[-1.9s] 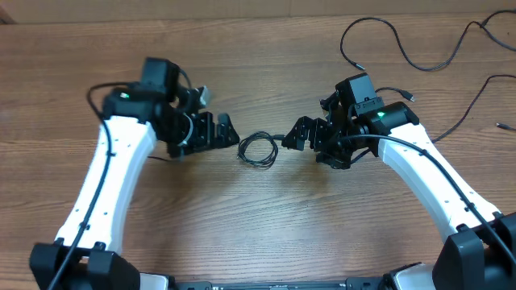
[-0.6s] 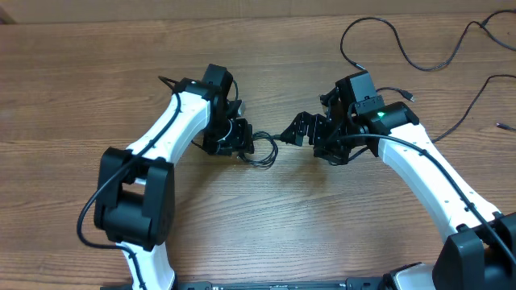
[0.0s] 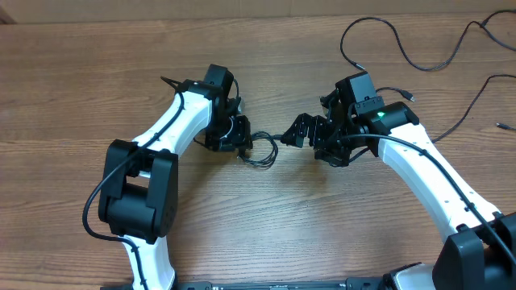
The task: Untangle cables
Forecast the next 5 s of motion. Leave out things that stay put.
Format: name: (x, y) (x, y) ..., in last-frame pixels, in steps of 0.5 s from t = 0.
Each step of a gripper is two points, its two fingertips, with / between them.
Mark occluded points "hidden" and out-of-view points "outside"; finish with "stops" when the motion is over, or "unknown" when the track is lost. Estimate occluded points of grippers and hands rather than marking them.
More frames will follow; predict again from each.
short black cable: (259, 149) (259, 149) (259, 149) (259, 149) (259, 149) (258, 150) (258, 151) (261, 150) (267, 150) (279, 155) (282, 154)
robot's left gripper: (236, 149)/(251, 147) (232, 148)/(250, 145) (234, 148)/(247, 147) (236, 149)/(244, 148) (235, 150)/(244, 148) (236, 150)/(243, 149) (239, 152)/(240, 152) (249, 141)/(249, 141) (256, 148)/(257, 148) stops
robot's right gripper: (284, 142)/(315, 155) (284, 143)/(315, 156) (285, 145)/(316, 159) (285, 145)/(316, 159) (285, 145)/(317, 159) (286, 146)/(317, 159) (286, 147)/(317, 161) (286, 147)/(317, 161) (285, 145)/(316, 158) (291, 149)/(307, 156) (287, 148)/(303, 156)

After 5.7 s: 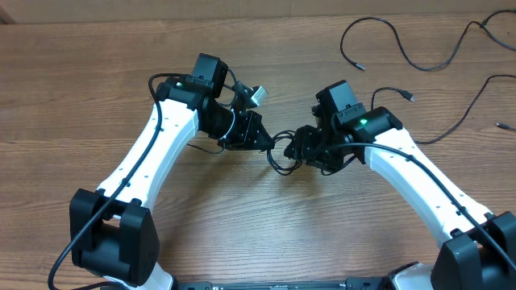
short black cable: (285, 151) (285, 151) (283, 152) (277, 155) (271, 159) (274, 157) (282, 158) (294, 169) (266, 164) (269, 164) (266, 159)
robot's left gripper: (274, 145)/(274, 145) (274, 145)/(274, 145) (272, 146)/(272, 146) (249, 153)/(249, 153) (241, 153)/(245, 152) (243, 154)/(265, 152) (248, 151)/(279, 148) (255, 147)/(284, 145) (234, 150)/(269, 143) (231, 151)/(266, 143) (233, 153)/(259, 148)
robot's right gripper: (287, 155)/(306, 161) (296, 155)/(304, 158) (299, 157)/(299, 157) (296, 158)/(296, 158) (298, 159)/(298, 159) (297, 156)/(297, 156) (301, 156)/(301, 156) (306, 157)/(306, 157) (287, 157)/(287, 157) (284, 156)/(284, 156) (276, 148)/(276, 148)

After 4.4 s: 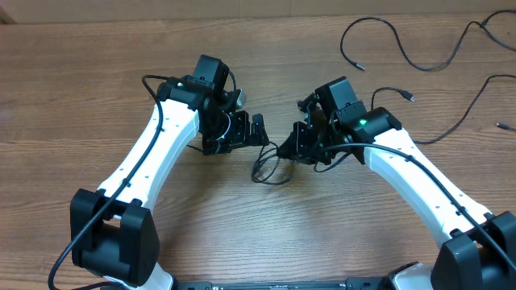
short black cable: (270, 164) (267, 160) (265, 159) (266, 159) (266, 160) (267, 156) (278, 153) (279, 150) (278, 150) (271, 152) (272, 151)
robot's left gripper: (232, 150)/(268, 143) (233, 152)/(259, 147) (234, 157)/(259, 153) (237, 153)/(263, 149) (245, 161)/(267, 158) (255, 163)/(255, 163) (265, 152)/(265, 152) (267, 147)/(267, 147) stops
robot's right gripper: (281, 155)/(281, 155) (279, 151)/(279, 151) (264, 145)/(266, 146) (277, 146)/(308, 160) (279, 146)/(311, 159) (280, 146)/(314, 160) (283, 149)/(314, 161) (286, 154)/(303, 161) (291, 157)/(296, 160) (292, 157)/(298, 159) (287, 159)/(293, 161)

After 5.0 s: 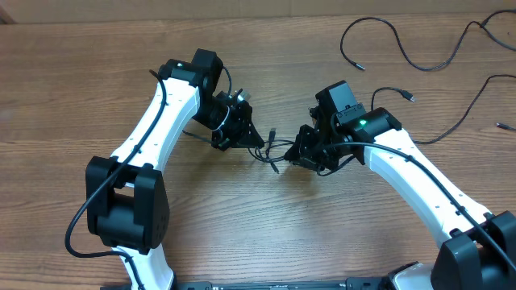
short black cable: (272, 151) (274, 150) (276, 149) (280, 152) (285, 155) (267, 156) (246, 155) (249, 154) (261, 149) (274, 140) (275, 145)
robot's left gripper: (264, 145)/(264, 144) (270, 142)/(271, 142) (271, 140)/(271, 140) (276, 144)/(277, 144) (280, 143)/(281, 143) (251, 156)/(251, 156) (227, 157)/(228, 157) (236, 153)/(237, 153) (264, 139)/(264, 139) (267, 131)/(267, 131) (267, 135)/(267, 134)
robot's right gripper: (288, 159)/(293, 161) (286, 159)/(292, 162) (282, 162)/(290, 166) (290, 155)/(299, 159) (308, 153)/(315, 156) (321, 153)/(329, 156) (310, 149)/(322, 155) (285, 151)/(300, 154) (285, 151)/(300, 154) (284, 152)/(296, 155) (273, 153)/(285, 153)

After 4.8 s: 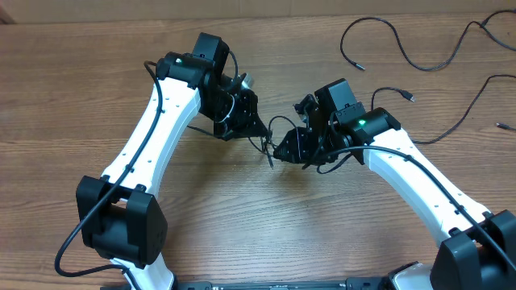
short black cable: (273, 142) (279, 151) (278, 160) (270, 153) (264, 150) (267, 152) (239, 146) (232, 145) (232, 145) (233, 147) (228, 148)
robot's left gripper: (267, 133)/(267, 133) (272, 138)/(272, 138) (273, 139)/(273, 138) (230, 149)/(230, 149) (208, 144)/(212, 143) (191, 146)/(219, 138) (187, 147)/(227, 135) (203, 142)/(237, 133) (216, 145)/(249, 139) (234, 150)/(242, 149) (253, 120)/(253, 120)
robot's right gripper: (277, 156)/(289, 156) (276, 151)/(286, 152) (298, 153)/(298, 153) (326, 158)/(326, 158) (327, 157)/(327, 157) (327, 156)/(327, 156) (327, 155)/(327, 155) (325, 154)/(329, 157) (314, 148)/(326, 156) stops

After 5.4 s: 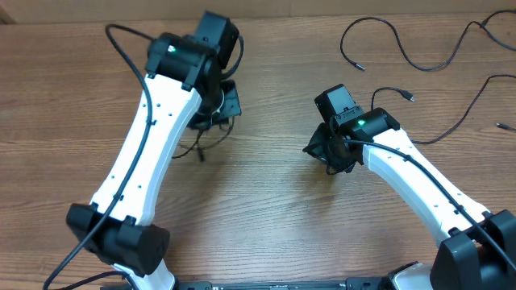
short black cable: (204, 137) (246, 125) (245, 130) (245, 134) (249, 139) (261, 145) (264, 148) (238, 150) (204, 154) (218, 157) (228, 159)
robot's left gripper: (222, 124)/(222, 124) (246, 117)/(246, 117) (237, 116)/(237, 116) (238, 115)/(238, 115) (246, 114)/(246, 114) (241, 117)/(241, 117) (220, 121)/(220, 120) (189, 122)/(189, 122) (181, 125)/(181, 125) (231, 124)/(231, 124) (230, 120)/(230, 120)
robot's right gripper: (315, 152)/(327, 159) (309, 155)/(321, 161) (269, 146)/(281, 149) (252, 146)/(266, 148) (256, 149)/(269, 153) (287, 155)/(287, 155) (296, 156)/(298, 157) (293, 156)/(301, 158) (293, 153)/(305, 157) (273, 149)/(298, 157) (256, 154)/(288, 157)

